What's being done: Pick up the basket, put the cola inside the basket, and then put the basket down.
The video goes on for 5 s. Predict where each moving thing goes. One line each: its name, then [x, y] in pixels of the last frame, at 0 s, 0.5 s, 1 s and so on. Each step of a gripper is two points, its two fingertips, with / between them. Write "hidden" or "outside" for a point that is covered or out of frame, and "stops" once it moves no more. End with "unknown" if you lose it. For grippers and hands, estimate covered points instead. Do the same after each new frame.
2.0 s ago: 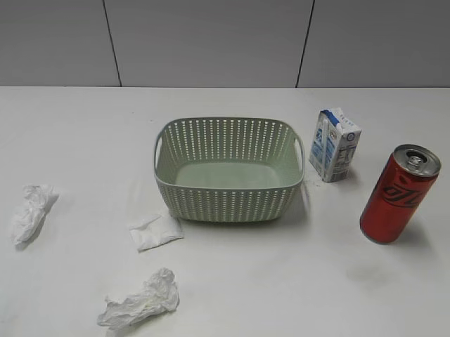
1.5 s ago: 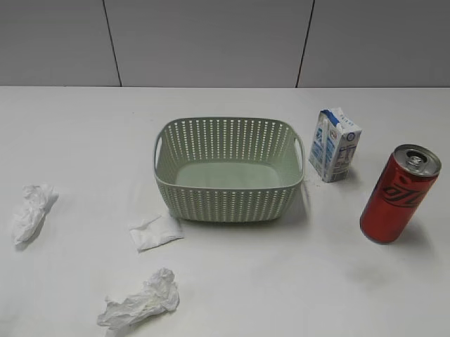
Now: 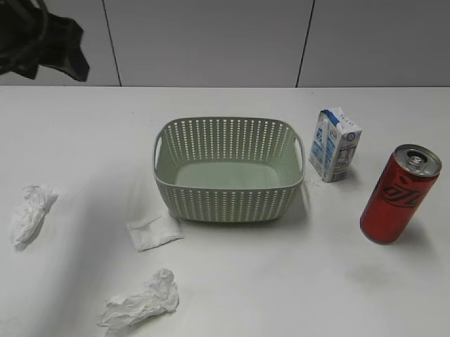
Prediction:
green perforated basket: [229, 170] [229, 170] [229, 170] [229, 170] [221, 176] [218, 175] [221, 165] [213, 184] [228, 189] [243, 194] [236, 191]
red cola can: [399, 194] [399, 194] [399, 194] [399, 194] [399, 194] [399, 194] [399, 194] [399, 194] [399, 194] [400, 193] [407, 167]
robot's left gripper: [40, 72]/[84, 78] [132, 115]/[170, 120] [149, 162]/[184, 162] [153, 172]/[177, 173] [157, 176]/[167, 176] [155, 174]/[155, 174] [152, 173]/[152, 173] [146, 192]/[146, 192] [173, 195]/[173, 195] [174, 196]/[174, 196] [184, 195]/[184, 195]
robot's right gripper: outside outside outside outside outside outside outside outside [416, 147]/outside [391, 159]/[438, 158] [383, 183]/[422, 182]

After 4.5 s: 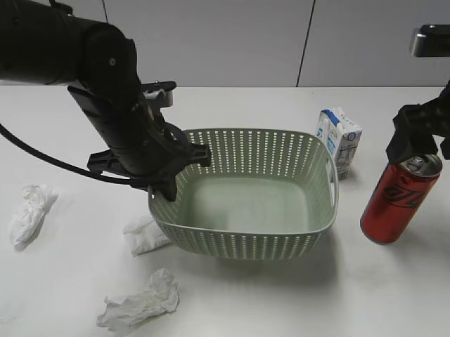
green perforated basket: [243, 194] [236, 191] [229, 189] [222, 187] [222, 189] [222, 190] [221, 191] [216, 192] [215, 183] [214, 171] [194, 158]
red cola can: [399, 194] [407, 168] [414, 142] [421, 116] [311, 91] [244, 153] [242, 173] [238, 179] [238, 170] [237, 157] [218, 144]
robot's left gripper: [174, 196]/[174, 196] [184, 195]/[184, 195] [173, 196]/[173, 196] [151, 193]/[151, 193] [153, 195]/[153, 195] [152, 195]/[152, 195] [152, 196]/[152, 196] [149, 195]/[149, 195] [139, 200]/[139, 200] [144, 174]/[144, 174] [131, 167]/[131, 167]
robot's right gripper: [392, 158]/[439, 157] [383, 183]/[423, 182] [385, 183]/[422, 181] [412, 101]/outside [288, 66]/[326, 52] [223, 144]/[256, 133] [223, 165]/[255, 151] [222, 116]/[263, 99] [332, 62]/[375, 46] outside outside

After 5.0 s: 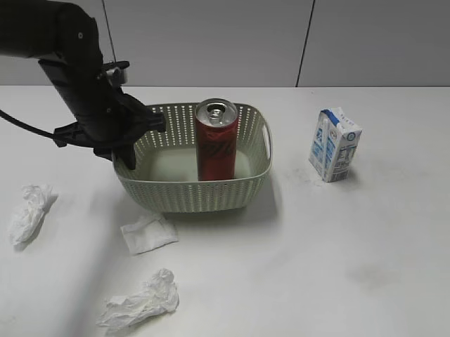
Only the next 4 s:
green perforated basket: [193, 157] [197, 165] stops
robot's left gripper: [133, 166]/[133, 166] [132, 170]/[150, 168] [112, 124]/[155, 123] [4, 56]/[50, 55] outside outside outside stops

